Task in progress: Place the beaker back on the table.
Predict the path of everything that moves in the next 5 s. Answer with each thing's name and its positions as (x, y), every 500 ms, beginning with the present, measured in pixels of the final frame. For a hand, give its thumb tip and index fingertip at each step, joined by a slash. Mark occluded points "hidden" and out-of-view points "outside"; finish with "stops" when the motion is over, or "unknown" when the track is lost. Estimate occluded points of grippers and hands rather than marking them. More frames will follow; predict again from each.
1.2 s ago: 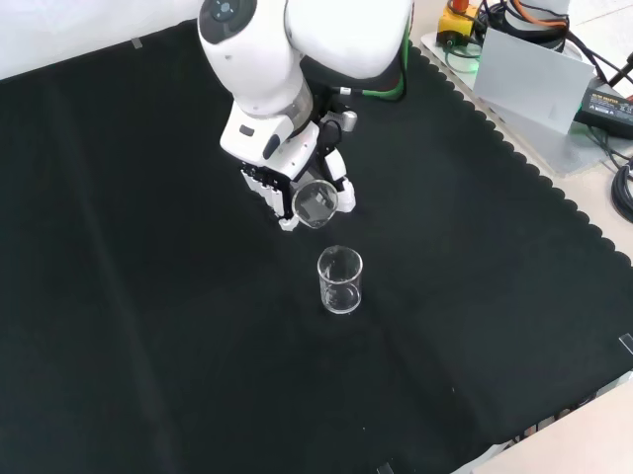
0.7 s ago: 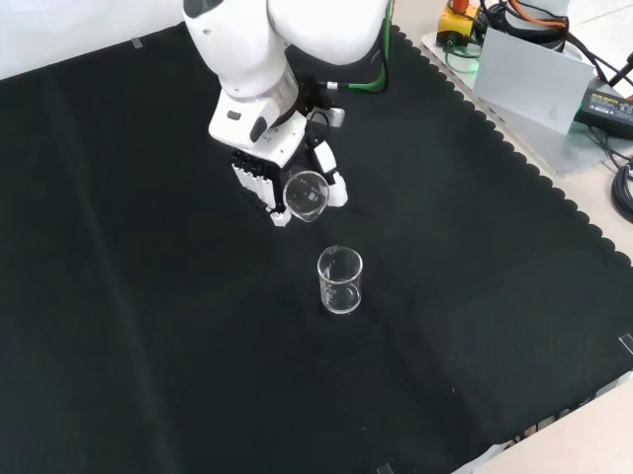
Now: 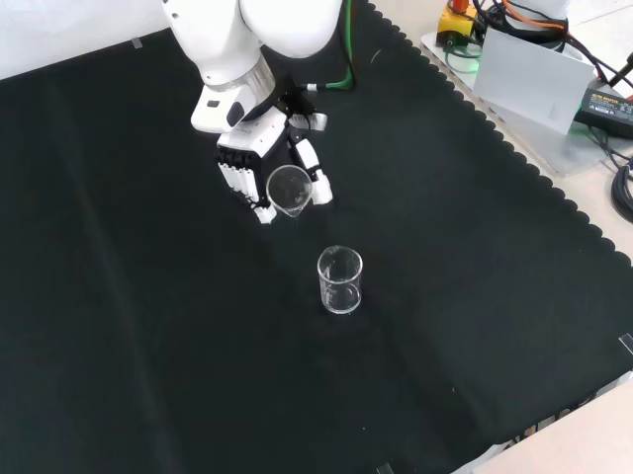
clear glass beaker: (290, 191) (287, 199) (289, 221) (282, 226) (275, 230) (275, 228) (276, 228) (277, 231) (272, 241) stops
white five-fingered robot hand: (323, 200)/(269, 220) (320, 209)/(267, 229) (322, 229)/(270, 247) (316, 233)/(264, 251) (309, 237)/(257, 256) (309, 235)/(258, 254) (310, 234)/(259, 250) (311, 237)/(259, 250) (310, 240)/(251, 248) (308, 233)/(245, 241) (309, 215)/(241, 220)

